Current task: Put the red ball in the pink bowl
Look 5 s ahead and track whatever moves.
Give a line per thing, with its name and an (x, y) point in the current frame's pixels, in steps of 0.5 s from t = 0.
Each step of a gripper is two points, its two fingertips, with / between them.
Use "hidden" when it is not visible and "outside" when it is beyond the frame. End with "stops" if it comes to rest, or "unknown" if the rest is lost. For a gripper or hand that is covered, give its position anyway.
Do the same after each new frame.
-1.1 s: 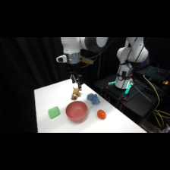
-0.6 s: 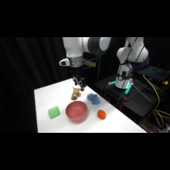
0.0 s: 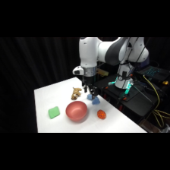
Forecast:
red bumpy ball: (101, 114) (101, 114) (101, 114) (101, 115) (101, 114) (101, 113) (98, 105) (90, 98) (80, 97) (74, 103) (73, 106)
gripper: (86, 92)/(93, 99) (95, 98)/(103, 105) (99, 104)/(108, 110) (102, 110)/(111, 116) (100, 115)/(106, 119) (102, 115)/(102, 116) (100, 105)/(100, 106) (92, 97)/(92, 98) (81, 97)/(82, 97) (75, 103)/(75, 104) (75, 107)/(75, 108)

